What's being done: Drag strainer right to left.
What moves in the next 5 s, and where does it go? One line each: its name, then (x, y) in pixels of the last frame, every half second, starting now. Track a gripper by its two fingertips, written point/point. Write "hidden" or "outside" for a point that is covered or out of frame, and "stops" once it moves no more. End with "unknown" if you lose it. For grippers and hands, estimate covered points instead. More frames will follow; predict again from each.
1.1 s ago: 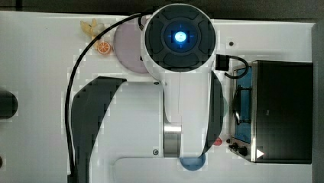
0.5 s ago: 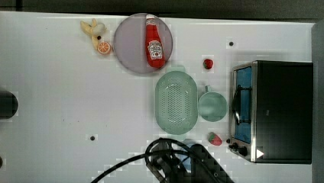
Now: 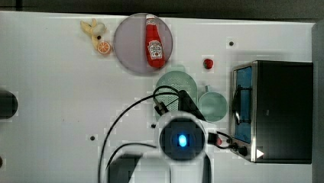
green oval strainer: (176, 103) (176, 103) (176, 103) (172, 105) (161, 110) (151, 113) (139, 111) (123, 109) (102, 107) (90, 106) (81, 109)
gripper: (179, 137)/(163, 113) (171, 130)/(165, 108) (165, 112)/(162, 91) (159, 123)/(157, 103) (148, 121)/(144, 101) (135, 123)/(134, 103) (121, 121)/(120, 101) (104, 117)/(104, 97) (83, 114)/(84, 93) (75, 114)/(76, 94) (68, 119)/(69, 98)

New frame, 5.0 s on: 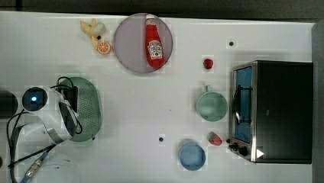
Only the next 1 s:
green oval strainer: (80, 109) (73, 108) (71, 109)
gripper: (67, 118)/(68, 98) (56, 115)/(57, 95) (64, 122)/(61, 102)

